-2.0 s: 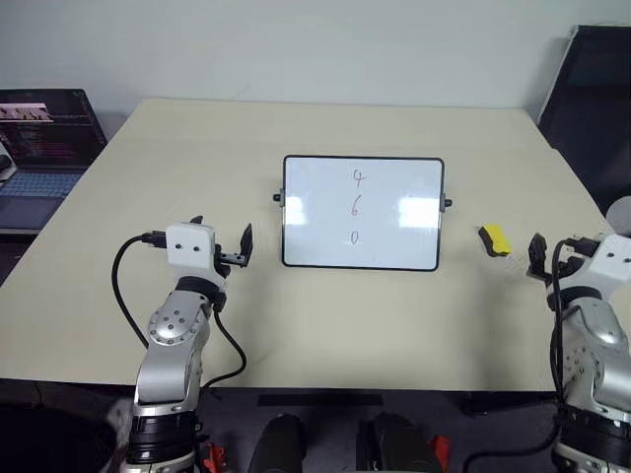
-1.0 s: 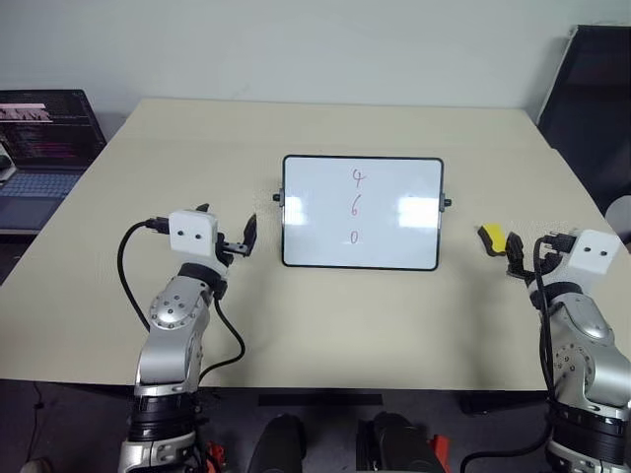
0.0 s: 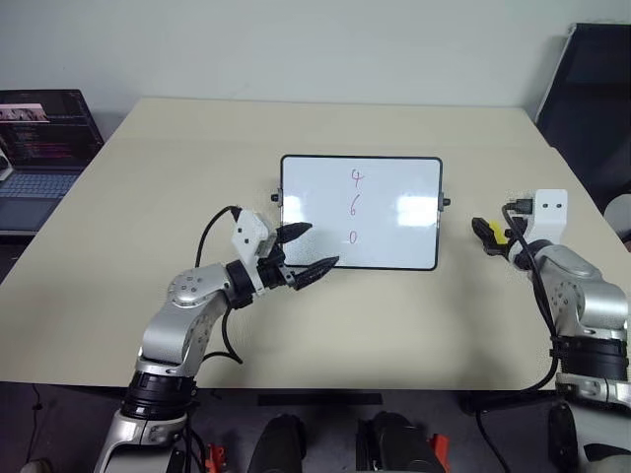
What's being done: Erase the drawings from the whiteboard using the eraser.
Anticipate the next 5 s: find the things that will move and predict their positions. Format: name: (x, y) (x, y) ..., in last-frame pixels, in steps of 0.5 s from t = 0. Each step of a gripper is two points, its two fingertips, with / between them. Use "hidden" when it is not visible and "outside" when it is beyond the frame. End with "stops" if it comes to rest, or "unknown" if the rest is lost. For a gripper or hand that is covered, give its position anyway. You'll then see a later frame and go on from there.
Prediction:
yellow and black eraser: (493, 239) (493, 239) (493, 239) (493, 239) (498, 232) (506, 220) (514, 208) (475, 180) (426, 159) (390, 165) (376, 168)
left gripper: (313, 225)/(339, 257) (352, 235)/(373, 276) (361, 236)/(380, 280) (362, 240)/(380, 283) (359, 237)/(377, 280) (353, 231)/(374, 273) (348, 226)/(370, 266) (321, 218)/(349, 251) (303, 217)/(336, 244) (294, 216)/(330, 241) (292, 214)/(329, 238)
right gripper: (473, 219)/(523, 214) (471, 222)/(517, 216) (469, 222)/(513, 215) (466, 226)/(510, 217) (474, 220)/(512, 213) (486, 208)/(515, 202) (499, 196)/(519, 192) (459, 171)/(481, 167) (410, 153)/(433, 149) (375, 160)/(398, 155) (360, 165)/(383, 159)

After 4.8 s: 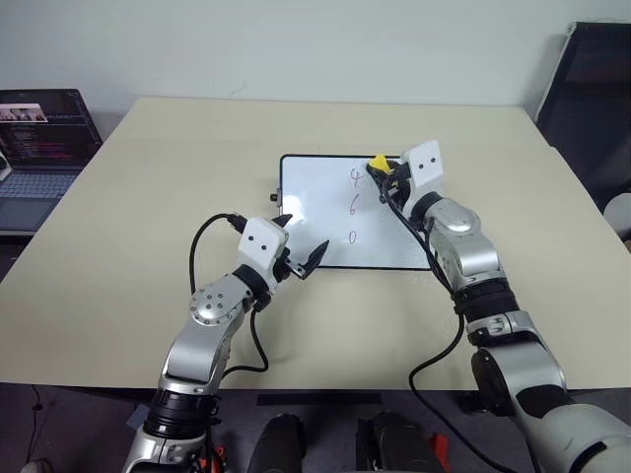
yellow and black eraser: (384, 170) (364, 164) (361, 176) (369, 171) (376, 165) (369, 173) (367, 177) (377, 170) (389, 177) (412, 194) (425, 207)
right gripper: (368, 167)/(390, 162) (349, 162)/(371, 155) (346, 175)/(368, 167) (353, 170)/(375, 162) (360, 164)/(382, 156) (354, 173)/(376, 165) (352, 177)/(374, 168) (361, 169)/(383, 161) (372, 174)/(395, 167) (394, 189)/(418, 184) (408, 201)/(432, 197)

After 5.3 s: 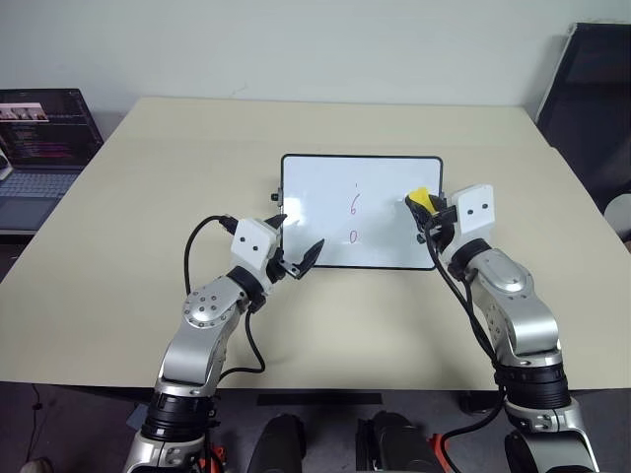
yellow and black eraser: (424, 206) (415, 211) (373, 173) (363, 178) (364, 176) (365, 185) (362, 205) (363, 213) (371, 192) (381, 191) (406, 208)
right gripper: (406, 200)/(431, 195) (398, 206)/(422, 201) (356, 171)/(379, 163) (347, 177)/(368, 167) (349, 176)/(370, 166) (350, 186)/(370, 175) (348, 207)/(366, 196) (349, 215)/(366, 203) (357, 193)/(375, 181) (365, 191)/(385, 180) (388, 205)/(411, 195)

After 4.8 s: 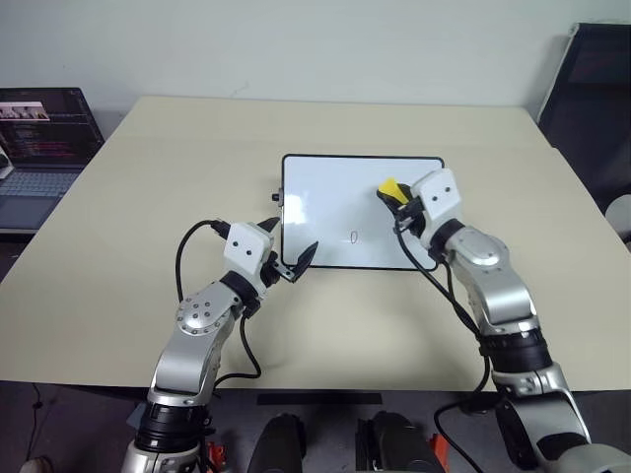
yellow and black eraser: (395, 196) (421, 226) (413, 223) (382, 191) (368, 200) (359, 223) (356, 244) (367, 252) (387, 206) (390, 197) (459, 210)
left gripper: (280, 218)/(318, 241) (283, 215)/(320, 238) (284, 220)/(322, 244) (287, 233)/(323, 256) (284, 232)/(322, 255) (279, 232)/(317, 254) (275, 232)/(313, 254) (276, 232)/(314, 254) (281, 228)/(318, 251) (283, 229)/(320, 252) (296, 226)/(331, 252)
right gripper: (378, 194)/(400, 184) (403, 221)/(427, 212) (396, 217)/(419, 209) (366, 190)/(387, 180) (354, 202)/(373, 190) (346, 225)/(363, 214) (344, 249)/(359, 236) (356, 257)/(370, 244) (372, 205)/(392, 194) (373, 194)/(395, 184) (442, 204)/(466, 199)

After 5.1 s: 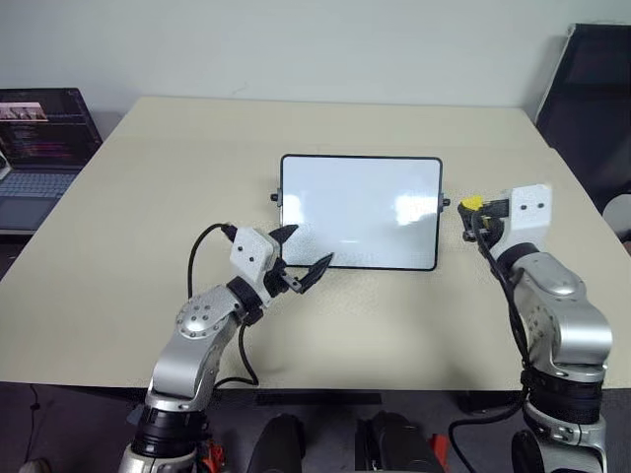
yellow and black eraser: (476, 214) (487, 238) (491, 246) (495, 253) stops
left gripper: (299, 226)/(334, 252) (365, 227)/(385, 270) (373, 234)/(391, 279) (382, 241)/(397, 289) (381, 241)/(397, 288) (381, 241)/(397, 288) (380, 240)/(397, 287) (380, 240)/(397, 286) stops
right gripper: (459, 207)/(484, 203) (471, 230)/(494, 226) (477, 237)/(498, 233) (482, 244)/(503, 240) stops

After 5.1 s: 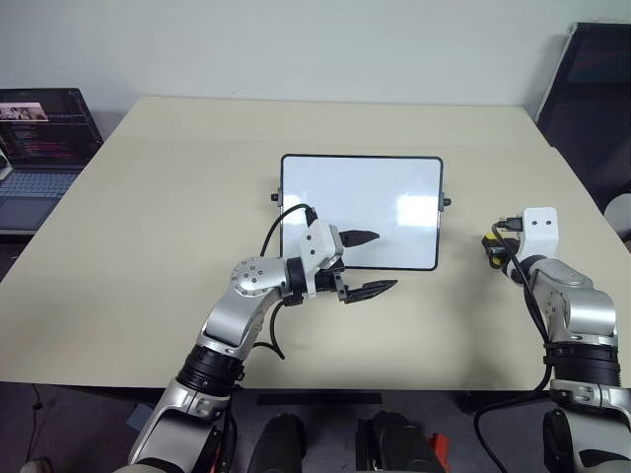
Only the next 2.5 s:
left gripper: (380, 236)/(398, 281) (380, 234)/(399, 280) (379, 235)/(397, 280) (378, 237)/(396, 282) (378, 238)/(396, 282) (350, 222)/(375, 260)
right gripper: (483, 240)/(504, 236) (485, 238)/(507, 234) (480, 237)/(511, 234) (477, 240)/(522, 236) (480, 239)/(527, 236) (491, 229)/(539, 227)

